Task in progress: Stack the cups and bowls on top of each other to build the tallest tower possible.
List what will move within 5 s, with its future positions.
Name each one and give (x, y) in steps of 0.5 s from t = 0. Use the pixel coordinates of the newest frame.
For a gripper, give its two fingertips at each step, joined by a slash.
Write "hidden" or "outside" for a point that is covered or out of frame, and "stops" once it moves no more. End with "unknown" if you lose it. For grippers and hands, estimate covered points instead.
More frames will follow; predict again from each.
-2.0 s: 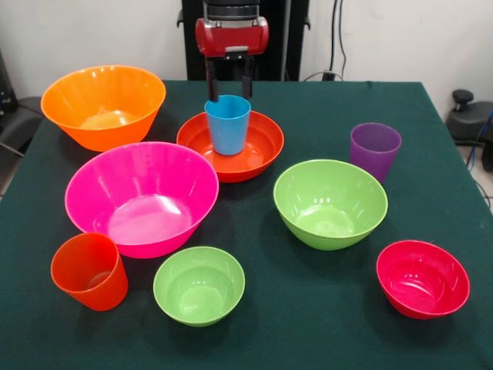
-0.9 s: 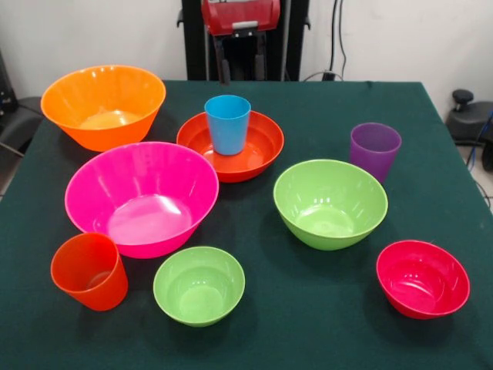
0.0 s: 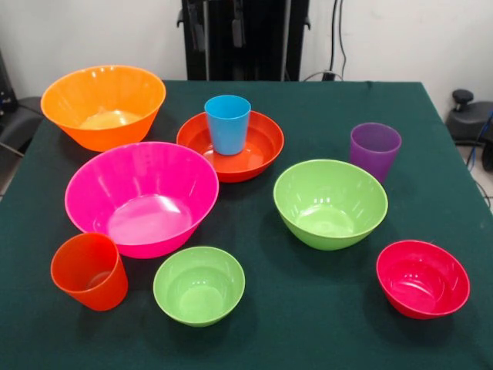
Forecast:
gripper: (239, 45)/(210, 48) (233, 54)/(206, 57) (212, 58)/(185, 60) (175, 54)/(147, 56) (194, 69)/(170, 72) (209, 77)/(187, 82) (209, 78)/(187, 83) (209, 78)/(187, 83) (191, 76)/(168, 80) (185, 76)/(161, 79) (195, 85)/(174, 89)

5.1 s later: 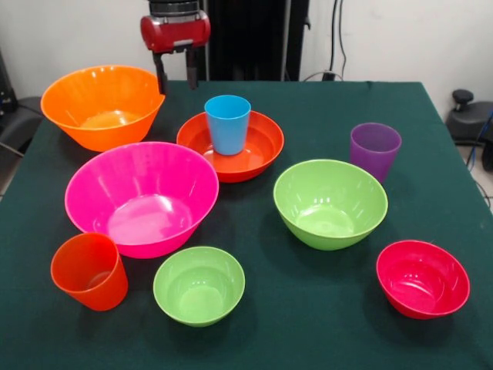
large orange bowl: (103, 107) (103, 107) (103, 107) (104, 107) (108, 104) (110, 103) (110, 102) (110, 105) (110, 109) (104, 111) (95, 116)
orange cup: (90, 271) (90, 271) (90, 271) (90, 271) (90, 271) (90, 271) (90, 271) (85, 281) (68, 307) (51, 322) (42, 318)
gripper: (196, 88)/(175, 93) (193, 93)/(172, 97) (185, 92)/(163, 96) (185, 98)/(165, 103) (181, 109)/(161, 114) (180, 113)/(159, 118) (182, 116)/(162, 121) (184, 118)/(165, 124) (176, 118)/(167, 121) (175, 118)/(165, 120) (157, 112)/(151, 113)

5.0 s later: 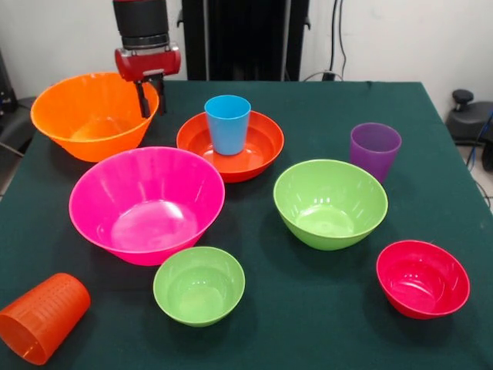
large orange bowl: (95, 116) (78, 115) (77, 114) (83, 111) (93, 103) (97, 100) (102, 92) (94, 75) (94, 60) (87, 47) (83, 38)
gripper: (166, 115)/(158, 117) (146, 106)/(143, 107) (141, 103)/(141, 104) (140, 99)/(140, 99) (145, 88)/(145, 88) (149, 85)/(149, 85) (153, 82)/(153, 82) (151, 64)/(151, 64) (145, 47)/(145, 47) (150, 30)/(150, 30) (154, 22)/(154, 22)

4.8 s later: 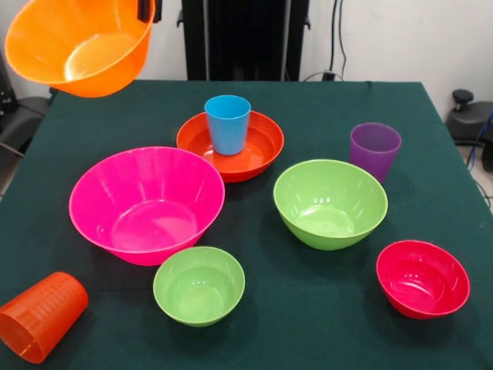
large orange bowl: (80, 41) (90, 32) (101, 22) (123, 23) (150, 31) (167, 36) (175, 39) (182, 44) (187, 46) (192, 45) (203, 45)
gripper: (154, 22)/(154, 22) (166, 16)/(166, 16) (176, 12)/(176, 12) (201, 14)/(201, 14) (228, 20)/(228, 20) (242, 26)/(242, 26) (247, 32)/(247, 32) (252, 40)/(252, 40) (253, 44)/(253, 44) (259, 43)/(259, 43) (271, 42)/(271, 42)

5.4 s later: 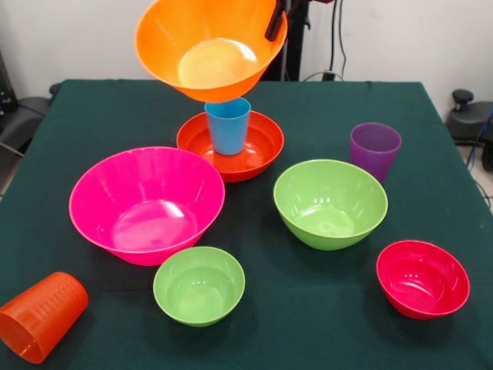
large orange bowl: (211, 45) (213, 43) (216, 45) (217, 52) (210, 53) (200, 50) (194, 48) (196, 48) (200, 49) (206, 50) (212, 50)
gripper: (278, 42)/(278, 42) (281, 40)/(281, 40) (286, 42)/(286, 42) (289, 50)/(289, 50) (281, 57)/(281, 57) (267, 57)/(267, 57) (260, 54)/(260, 54) (264, 54)/(264, 54) (268, 54)/(268, 54) (275, 53)/(275, 53) (284, 53)/(284, 53)

